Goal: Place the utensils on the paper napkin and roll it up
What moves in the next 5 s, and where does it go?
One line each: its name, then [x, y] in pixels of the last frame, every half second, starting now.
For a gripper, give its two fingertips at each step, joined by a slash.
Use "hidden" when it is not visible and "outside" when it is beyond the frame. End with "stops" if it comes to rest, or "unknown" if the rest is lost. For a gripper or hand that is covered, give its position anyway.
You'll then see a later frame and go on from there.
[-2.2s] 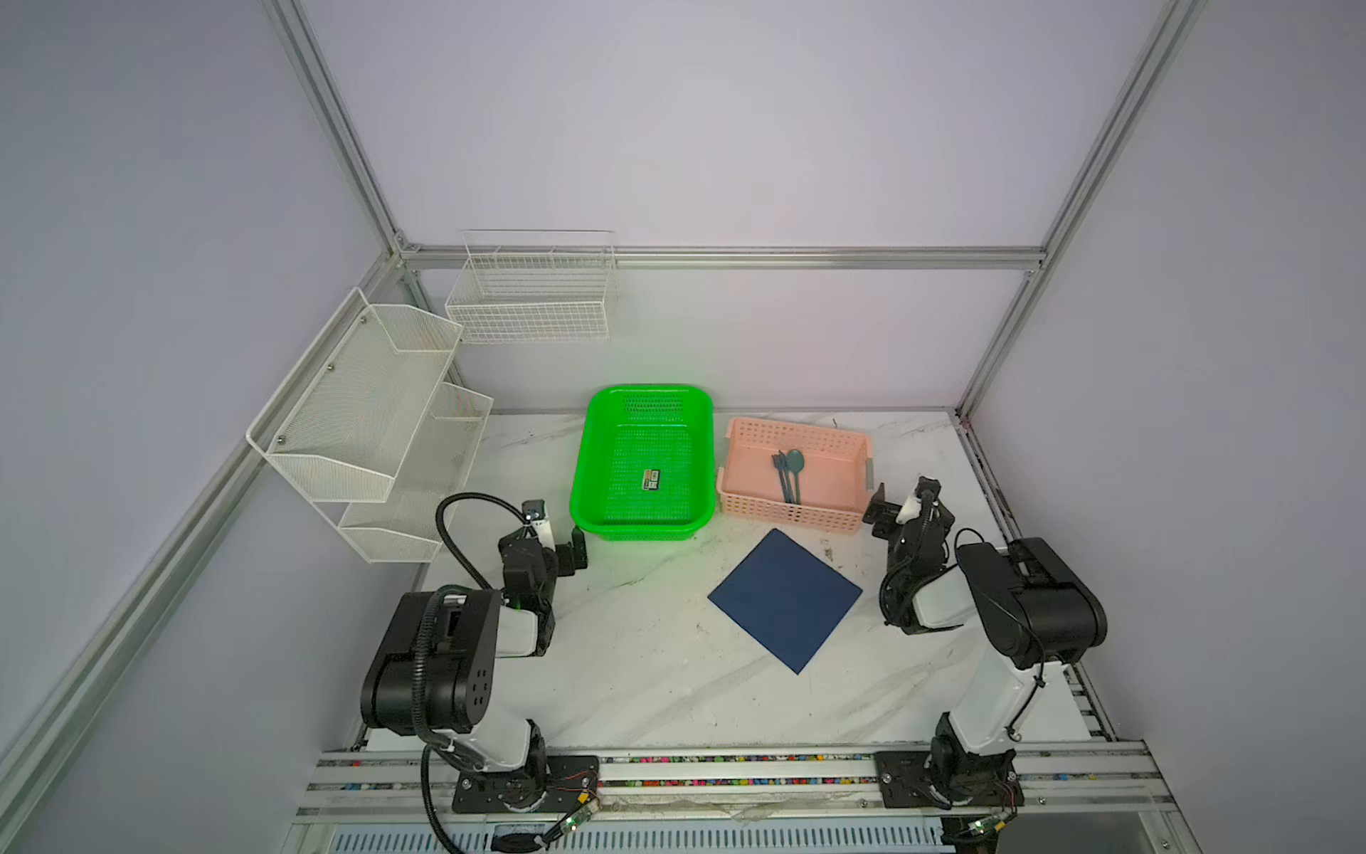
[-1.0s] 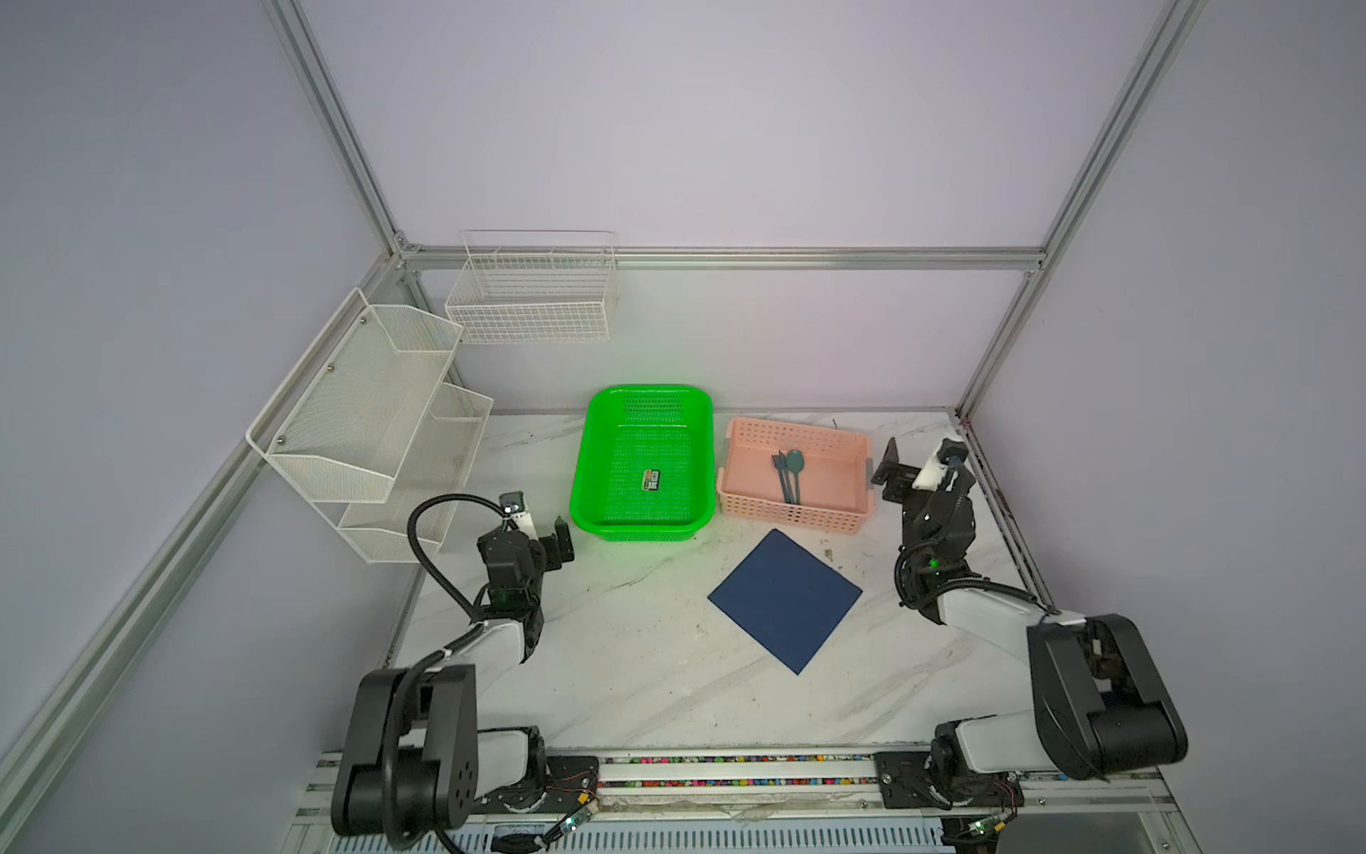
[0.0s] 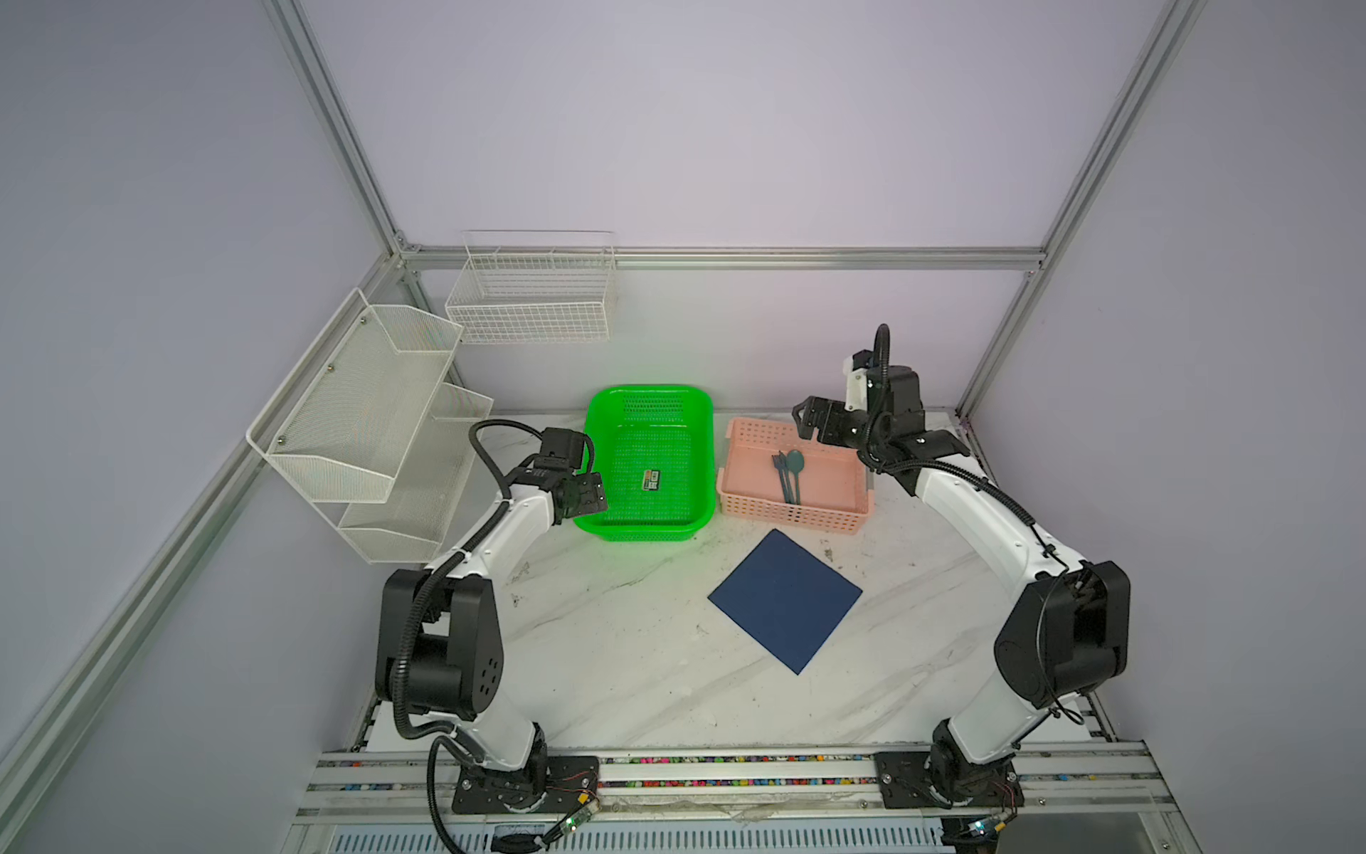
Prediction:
green plastic tray: [647, 463] [637, 455] [622, 460] [603, 477] stops
teal spoon: [796, 474] [796, 474] [796, 474] [796, 474] [796, 474] [799, 468] [805, 454] [812, 440] [808, 478] [793, 570] [789, 573]
robot's left gripper: [547, 505]/[591, 495] [568, 503]/[585, 499] [550, 498]/[557, 495] [533, 541]/[549, 536] [506, 542]/[541, 529] [531, 479]/[569, 468] [529, 473]/[568, 464] [525, 471]/[566, 462] [530, 460]/[569, 451] [554, 479]/[591, 470] [553, 477]/[591, 469]
robot's right gripper: [796, 409]/[841, 417] [793, 425]/[838, 431] [785, 433]/[829, 438] [799, 461]/[833, 462] [797, 476]/[819, 475] [792, 480]/[809, 479] [794, 474]/[802, 474] [797, 461]/[801, 460] [800, 461]/[804, 461] [786, 557]/[790, 557] [780, 562]/[783, 562]

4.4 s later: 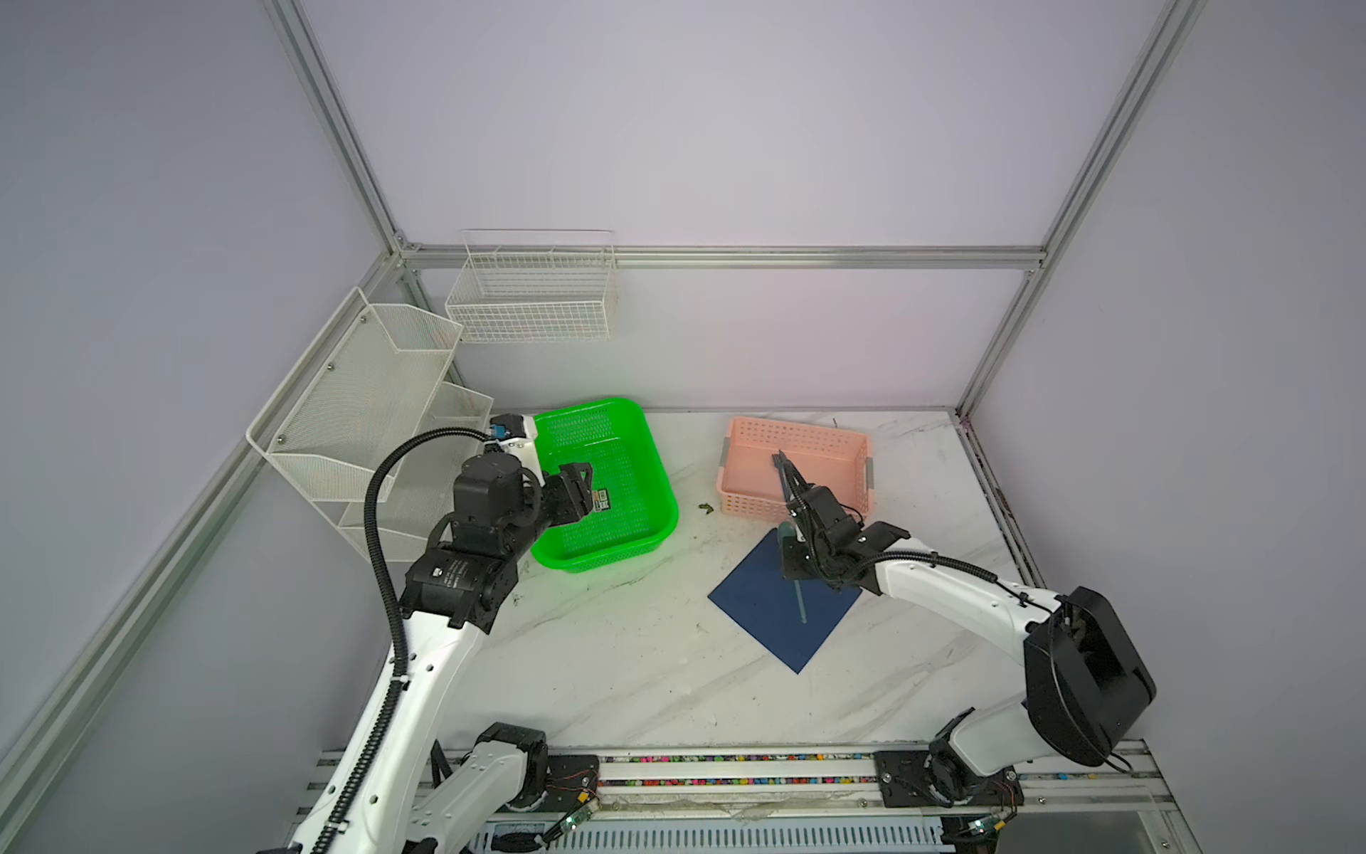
robot's right gripper: [788, 557]/[792, 557] [780, 562]/[784, 562] [780, 562]/[784, 562] [780, 567]/[784, 567] [779, 567]/[789, 567] [768, 539]/[788, 539] [776, 450]/[798, 453] [780, 462]/[794, 463] [790, 464]/[800, 465] stops

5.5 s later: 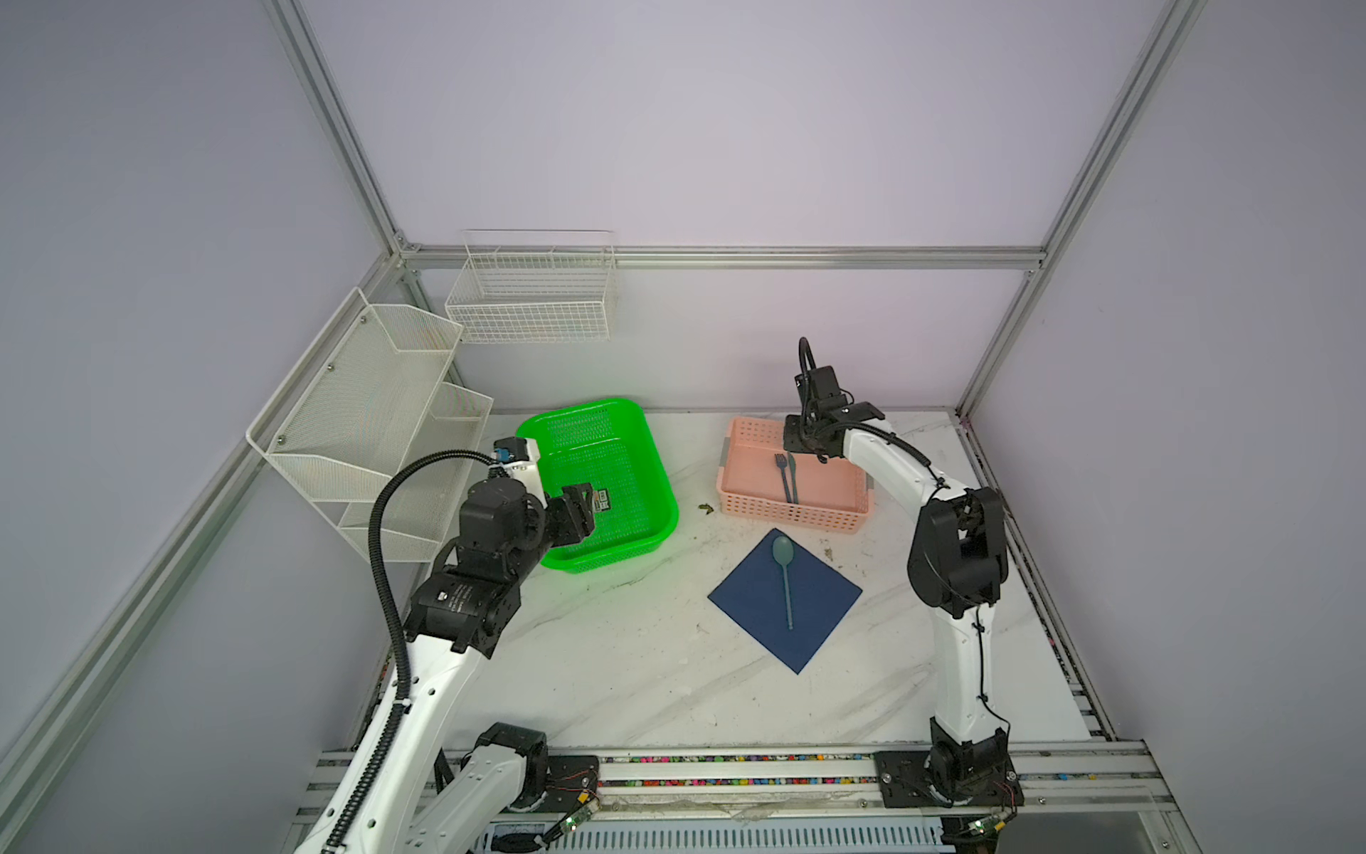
teal fork: [783, 476] [783, 476] [783, 476] [781, 484] [779, 524] [777, 564] [773, 583] stops
teal knife: [794, 476] [799, 477] [818, 480] stops
robot's right gripper: [795, 438]/[805, 439] [781, 466]/[797, 467] [773, 471]/[786, 471] [777, 471]/[780, 471] [787, 416]/[791, 416] [773, 547]/[777, 546] [770, 562]/[773, 561] stops

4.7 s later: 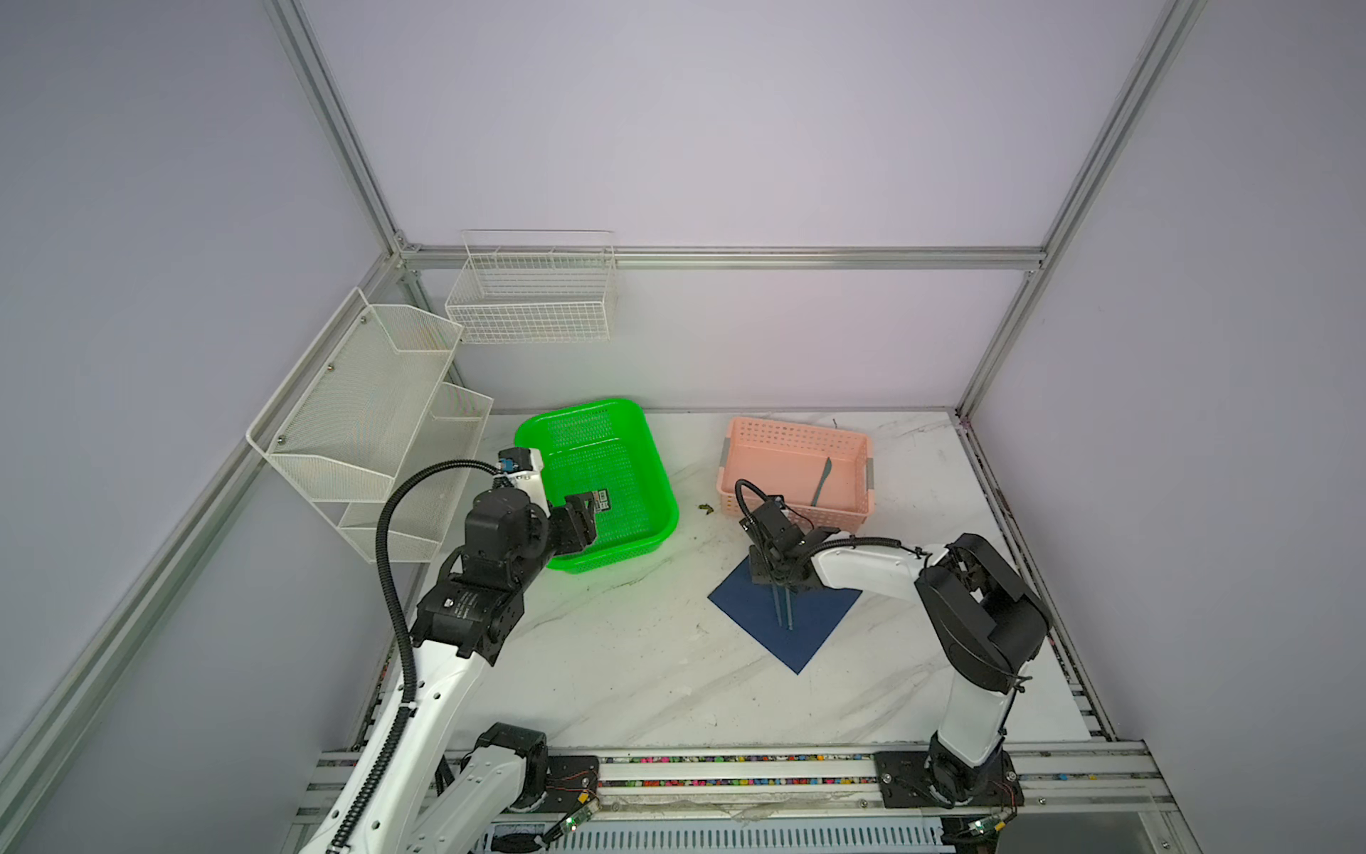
robot's right gripper: [769, 561]/[772, 561] [766, 558]/[770, 558] [760, 548]/[777, 547] [772, 545]/[780, 545] [785, 562]/[794, 562] [780, 566]/[789, 566] [779, 563]/[785, 562] [775, 553]/[780, 553] [771, 553]/[784, 552] [780, 463]/[803, 466] [819, 472]/[838, 478]

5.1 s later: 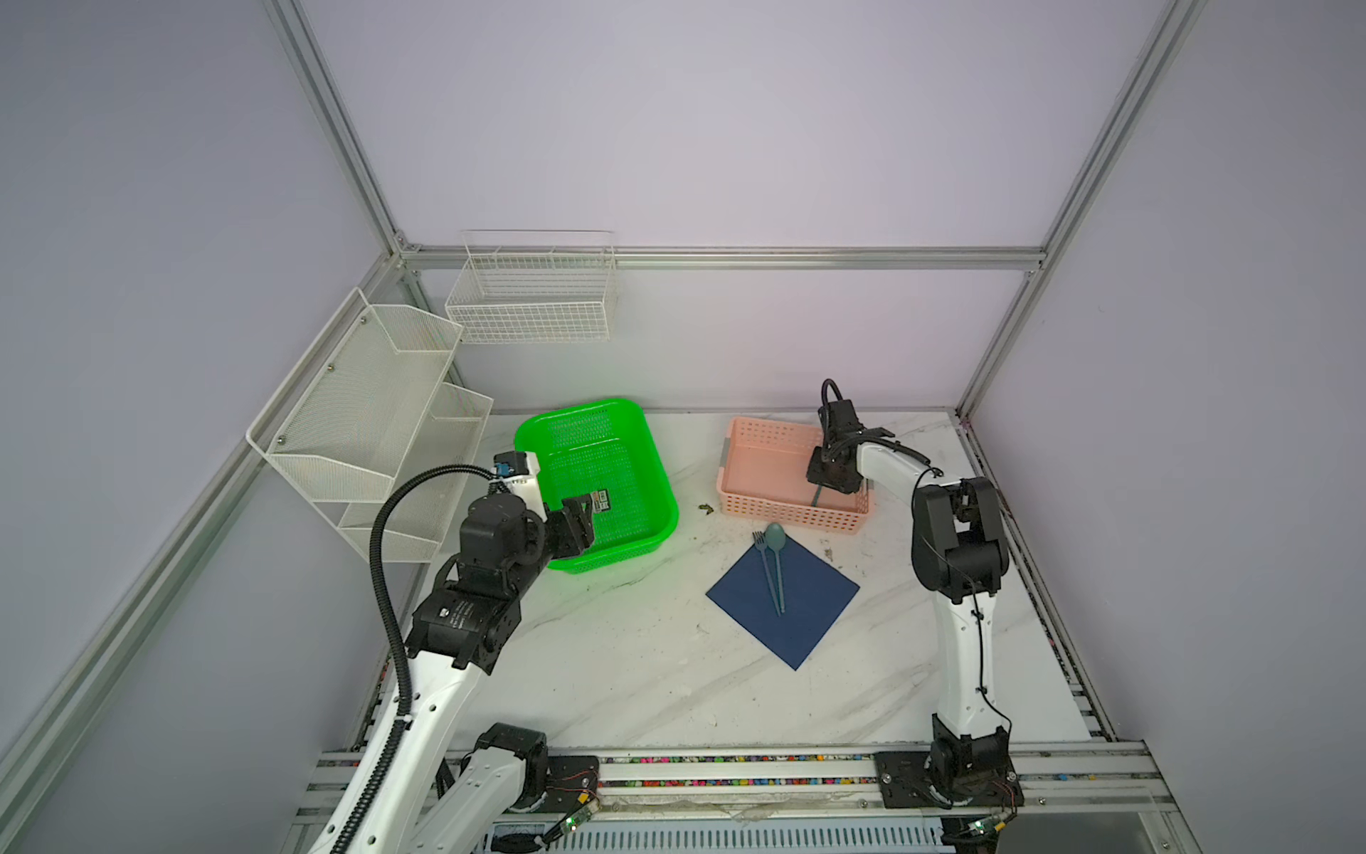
teal knife: [822, 480] [820, 480] [818, 480] [817, 480] [817, 480] [817, 480] [817, 480] [765, 472] [751, 470] stops
robot's right gripper: [816, 473]/[836, 480] [817, 474]/[832, 478] [813, 471]/[816, 472] [805, 435]/[818, 437] [816, 475]/[830, 477] [812, 475]/[824, 476] [815, 475]/[818, 475] [813, 423]/[816, 424] [785, 461]/[801, 462] [746, 452]/[767, 454] [734, 475]/[751, 475]

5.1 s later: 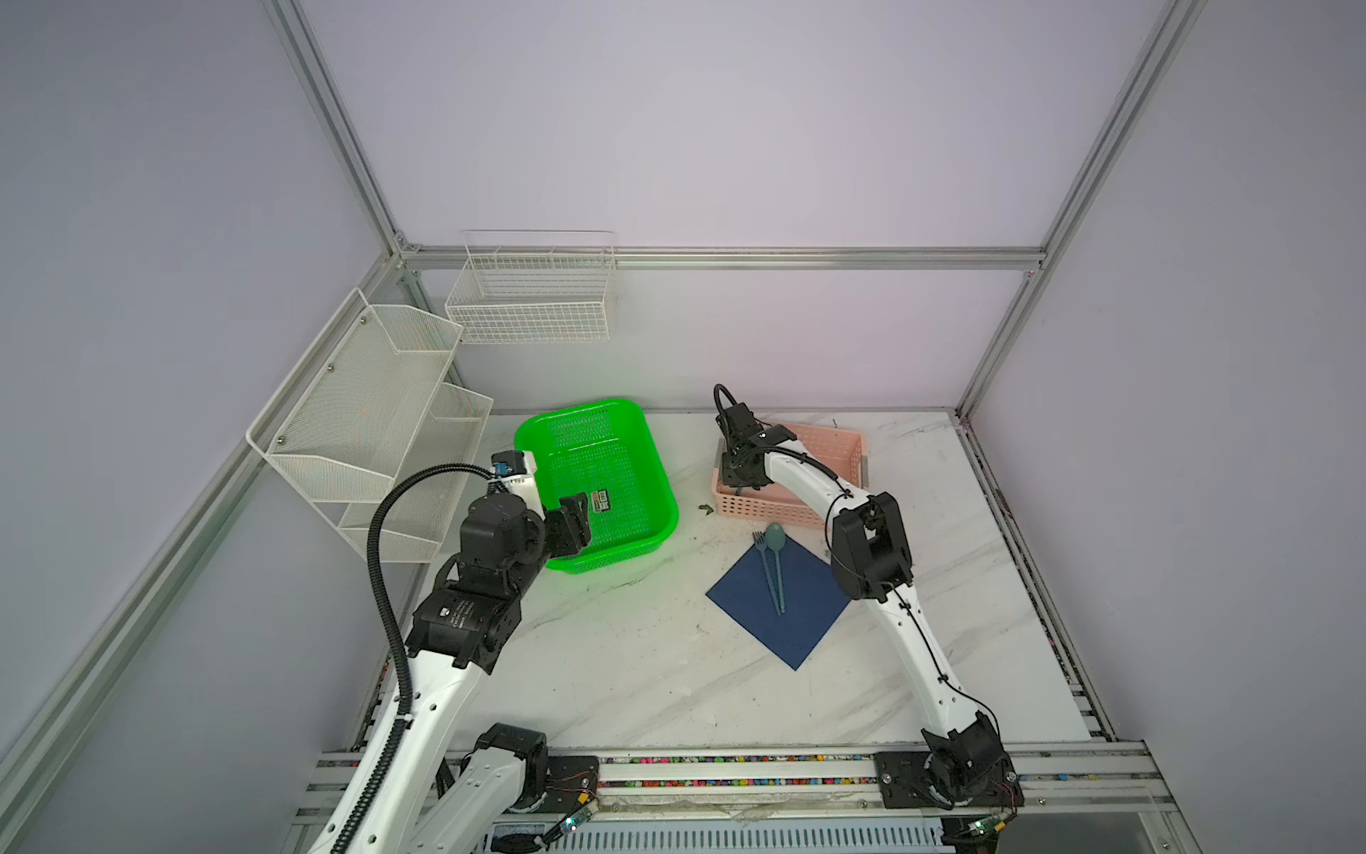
teal knife: [743, 472] [766, 476] [769, 475] [771, 474] [771, 474] [771, 475] [772, 476] [776, 474] [783, 464] [799, 468] [817, 517]
robot's right gripper: [738, 475]/[753, 475] [765, 474]/[774, 474] [768, 471]/[772, 471] [771, 449]/[778, 449] [764, 461]/[777, 461] [764, 478]/[779, 478] [768, 487]/[776, 487] [775, 485]/[778, 485] [781, 453]/[784, 453] [792, 453]/[796, 453] [812, 530]/[816, 529]

